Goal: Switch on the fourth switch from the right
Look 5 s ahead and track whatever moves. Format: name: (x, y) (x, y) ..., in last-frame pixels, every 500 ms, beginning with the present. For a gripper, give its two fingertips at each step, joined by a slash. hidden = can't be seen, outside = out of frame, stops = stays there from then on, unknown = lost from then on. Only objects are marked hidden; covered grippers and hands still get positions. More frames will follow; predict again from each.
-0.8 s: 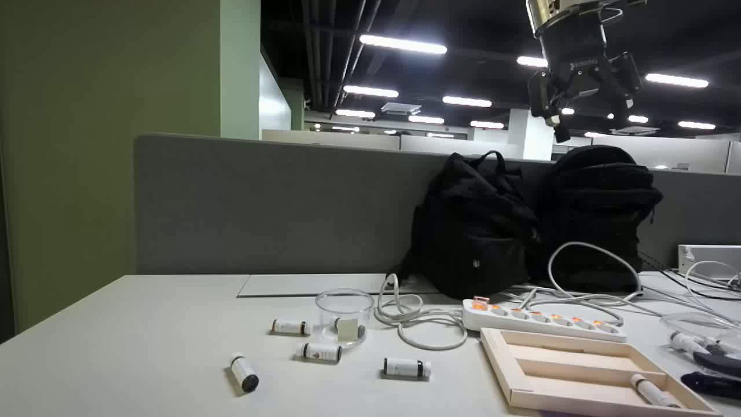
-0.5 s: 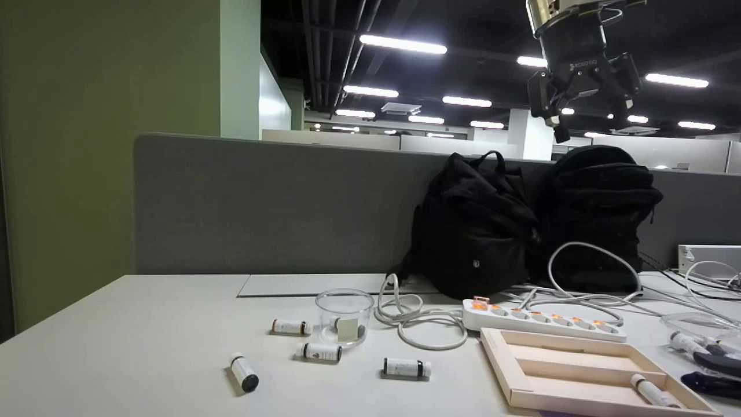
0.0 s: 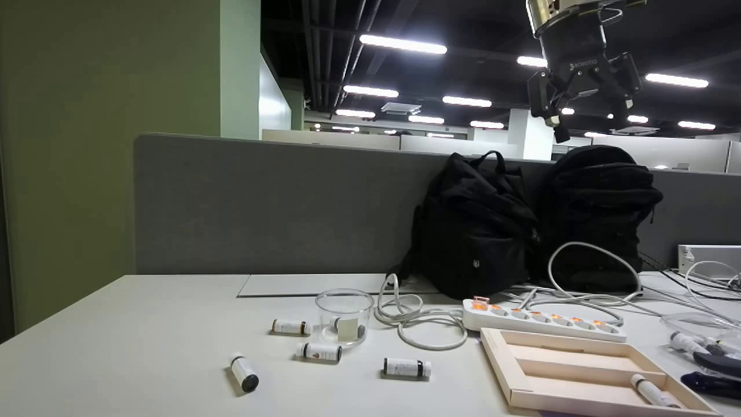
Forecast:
gripper: (619, 128)/(565, 140) (594, 139)/(545, 149) (552, 183)/(512, 189) (544, 190)/(505, 196) (529, 212)/(500, 215) (523, 264)/(513, 263) (532, 271)/(531, 271) (534, 283)/(534, 283) (535, 306)/(535, 306) (540, 308)/(539, 308) (545, 312)/(545, 312)

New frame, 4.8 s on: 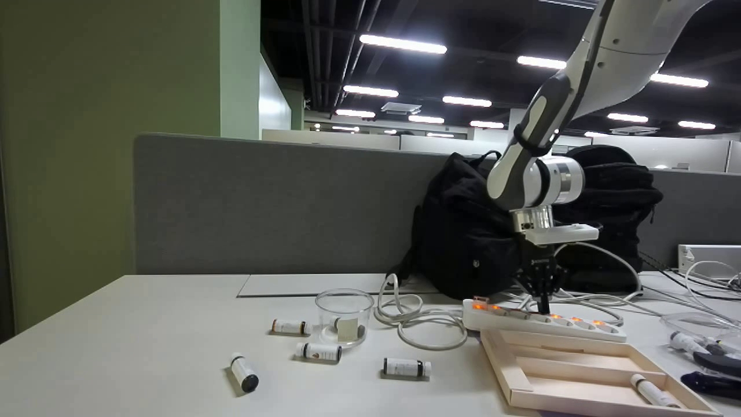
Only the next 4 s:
gripper: (545, 311)/(544, 311) (545, 312)/(545, 312) (544, 308)/(543, 308) (541, 310)/(541, 310) (543, 311)/(542, 311) (548, 315)/(548, 315) (548, 314)/(548, 314) (540, 285)/(530, 286) (552, 268)/(523, 268)

